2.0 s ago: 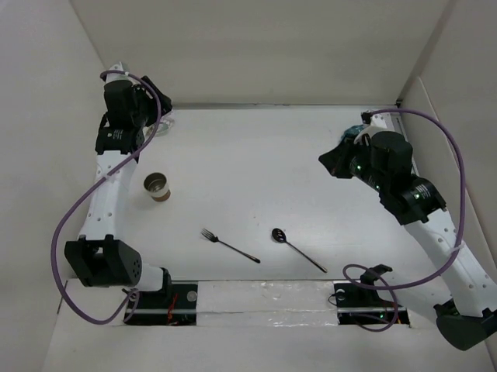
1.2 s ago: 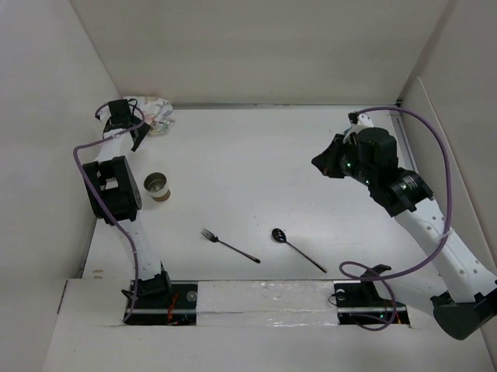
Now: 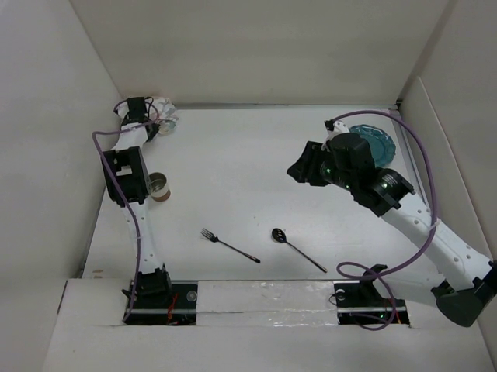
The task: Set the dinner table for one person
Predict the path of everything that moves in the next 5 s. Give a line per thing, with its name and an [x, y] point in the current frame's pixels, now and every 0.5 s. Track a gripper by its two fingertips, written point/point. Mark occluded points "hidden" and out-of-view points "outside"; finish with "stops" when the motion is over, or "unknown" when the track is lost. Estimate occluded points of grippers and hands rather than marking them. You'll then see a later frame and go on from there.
animal-print cloth placemat: [153, 115] [226, 102] [242, 131] [256, 157] [256, 157] [256, 157] [256, 157] [257, 157] [257, 156] [257, 156] [252, 157]
robot's left gripper: [154, 133]/[155, 132] [220, 54]/[222, 53] [217, 91]/[218, 90] [203, 125]/[209, 122] [193, 170]/[203, 166] [193, 183]/[204, 178] [197, 180]/[199, 179] [199, 179]/[201, 178] [198, 170]/[200, 169] [197, 151]/[199, 150] [195, 158]/[197, 157]
robot's right gripper: [289, 169]/[300, 170] [290, 157]/[291, 157] [296, 145]/[315, 151] [320, 184]/[323, 185] [327, 178]/[334, 184] [332, 176]/[339, 183] [343, 175]/[352, 187] [342, 182]/[347, 193] [342, 183]/[343, 184] [344, 176]/[348, 184] [333, 179]/[340, 190]

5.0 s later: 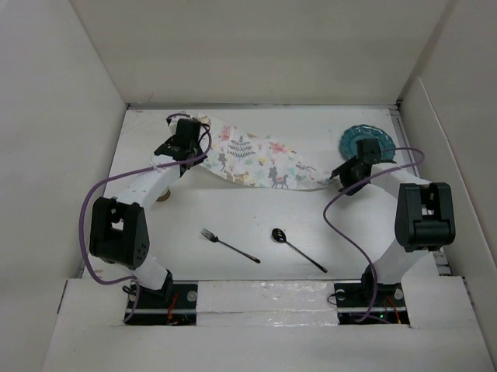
animal-print cloth placemat: [252, 157] [252, 157] [265, 157] [254, 125] [262, 117] [259, 115] [260, 145] [261, 166] [262, 171] [263, 173] [265, 176]
robot's left gripper: [195, 158]/[197, 157] [195, 156]/[197, 155] [195, 141]/[196, 141] [166, 59]/[168, 57] [181, 66]/[183, 65] [167, 88]/[169, 87] [185, 178]/[186, 177] [180, 191]/[182, 190] [181, 203]/[182, 202] [180, 202]/[187, 198] [202, 162]/[210, 160]
robot's right gripper: [334, 178]/[341, 189] [333, 180]/[336, 185] [336, 174]/[336, 174] [376, 83]/[376, 83] [343, 70]/[343, 70] [344, 96]/[344, 96] [331, 183]/[331, 183] [334, 200]/[334, 200] [337, 201]/[337, 201] [338, 185]/[346, 195] [371, 163]/[375, 176]

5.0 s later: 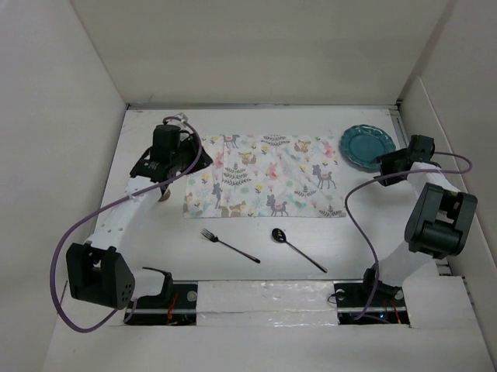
teal plate: [367, 146] [367, 146] [366, 139] [367, 134] [334, 133] [262, 169] [258, 170] [258, 173] [259, 177] stops
robot's left gripper: [202, 162]/[211, 160] [213, 164]/[222, 162] [213, 159]/[221, 157] [209, 154]/[216, 153] [215, 140]/[224, 138] [211, 136]/[221, 134] [211, 139]/[220, 137] [209, 141]/[219, 139] [209, 117]/[211, 116] [169, 111]/[176, 108] [164, 140]/[173, 137]
robot's right gripper: [371, 163]/[375, 176] [374, 162]/[374, 175] [375, 157]/[375, 163] [379, 148]/[379, 149] [342, 139]/[342, 139] [283, 155]/[284, 155] [278, 157]/[278, 158] [283, 169]/[286, 174] [295, 144]/[295, 144] [195, 157]/[195, 157] [165, 176]/[180, 179]

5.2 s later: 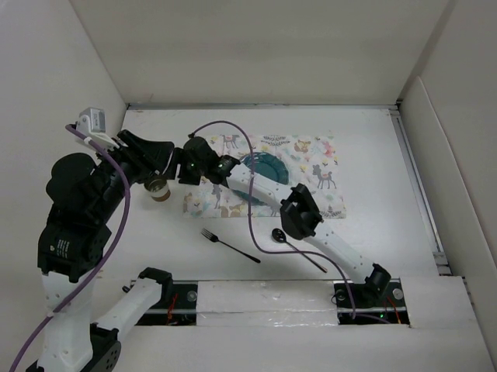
white and brown metal cup: [157, 187] [154, 188] [151, 187] [151, 184] [152, 185] [153, 186] [176, 157] [293, 141] [325, 140] stops
robot's left gripper: [164, 144]/[173, 141] [164, 148]/[174, 145] [165, 143]/[175, 139] [165, 144]/[175, 139] [167, 154]/[177, 149] [165, 158]/[175, 154] [163, 158]/[174, 153] [192, 145]/[194, 144] [240, 145]/[245, 145] [221, 176]/[225, 175] [235, 198]/[238, 197]
robot's right gripper: [163, 178]/[178, 182] [165, 184]/[168, 185] [182, 152]/[182, 152] [161, 171]/[175, 173] [151, 178]/[162, 180] [152, 184]/[154, 184] [169, 155]/[169, 155] [309, 121]/[309, 121] [327, 139]/[327, 139] [319, 136]/[319, 136] [308, 132]/[322, 135]

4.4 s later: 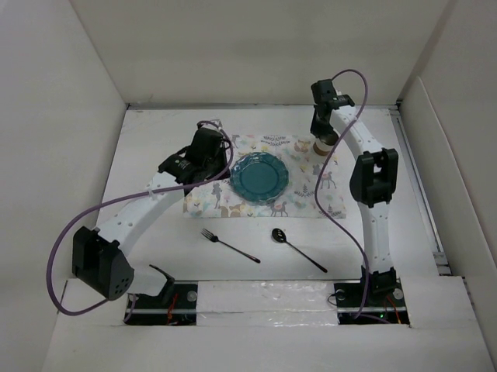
dark metal fork: [230, 246] [230, 246] [230, 246] [230, 246] [230, 246] [230, 246] [231, 247] [228, 245] [221, 222] [215, 176] [214, 174]
robot's left gripper: [223, 171]/[228, 170] [231, 193]/[235, 193] [227, 220]/[234, 218] [224, 249]/[231, 244] [231, 251]/[236, 246] [230, 255]/[235, 250] [228, 254]/[233, 249] [223, 248]/[225, 246] [229, 206]/[231, 206] [210, 164]/[212, 164] [216, 167]/[218, 168]
robot's right gripper: [320, 137]/[320, 137] [309, 134]/[322, 137] [319, 134]/[319, 134] [305, 192]/[305, 192] [305, 201]/[305, 201] [304, 203]/[304, 203] [303, 203]/[303, 203] [303, 202]/[303, 202] [305, 200]/[305, 200] [312, 196]/[312, 196] [315, 202]/[315, 202]

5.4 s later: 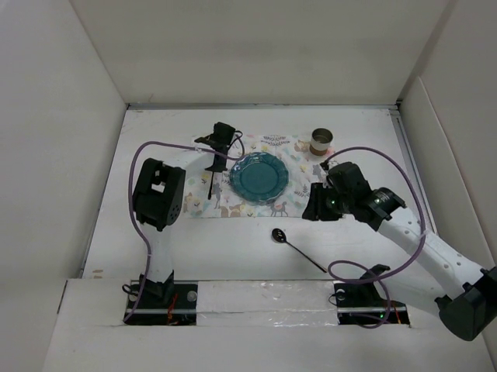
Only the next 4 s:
dark metal spoon: [297, 249] [297, 249] [297, 249] [290, 254] [291, 203] [302, 168] stops
robot's left gripper: [213, 169]/[215, 170] [205, 168]/[216, 170] [203, 142]/[217, 140] [201, 138]/[215, 136] [204, 145]/[218, 142] [210, 155]/[223, 153] [211, 155]/[224, 153] [210, 142]/[225, 139] [164, 96]/[189, 85]
robot's right gripper: [302, 216]/[311, 216] [289, 242]/[302, 240] [291, 252]/[303, 249] [289, 254]/[289, 254] [291, 183]/[291, 183] [307, 165]/[307, 165] [305, 171]/[305, 171] [294, 159]/[312, 159] [389, 97]/[413, 110]

